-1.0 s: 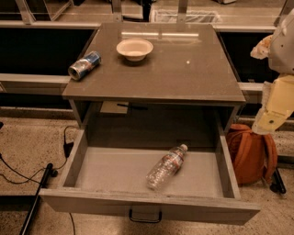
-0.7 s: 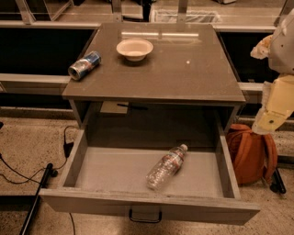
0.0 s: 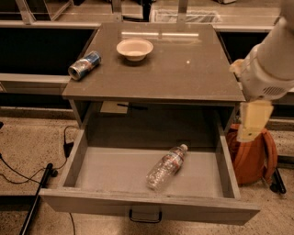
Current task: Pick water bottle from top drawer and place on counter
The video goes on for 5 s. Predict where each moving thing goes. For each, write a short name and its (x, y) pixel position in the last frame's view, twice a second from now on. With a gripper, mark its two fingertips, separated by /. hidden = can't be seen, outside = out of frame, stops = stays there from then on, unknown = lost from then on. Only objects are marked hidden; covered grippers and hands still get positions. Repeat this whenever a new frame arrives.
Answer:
clear plastic water bottle: (166, 168) (166, 168) (166, 168) (166, 168) (166, 168) (166, 168) (166, 168) (166, 168) (166, 169) (167, 165) (175, 152)
robot gripper with yellow fingers: (231, 69)/(241, 140) (224, 78)/(237, 144) (218, 84)/(234, 145) (197, 107)/(229, 159) (186, 118)/(229, 160) (180, 125)/(226, 162) (159, 141)/(207, 170) (154, 153)/(192, 177) (153, 165)/(174, 182) (154, 162)/(173, 179) (162, 149)/(180, 165)

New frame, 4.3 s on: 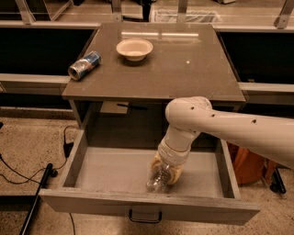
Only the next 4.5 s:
clear plastic water bottle: (165, 170) (173, 157) (180, 143) (186, 125) (187, 95) (179, 82) (170, 68) (172, 74) (174, 77) (175, 78)
robot gripper with yellow fingers: (152, 167)/(171, 184) (159, 153)/(177, 170) (167, 140)/(184, 156) (172, 121)/(189, 137) (175, 90)/(192, 107) (168, 76)/(184, 94) (160, 61)/(175, 80) (158, 55)/(182, 88) (158, 50)/(189, 89) (158, 46)/(193, 87)

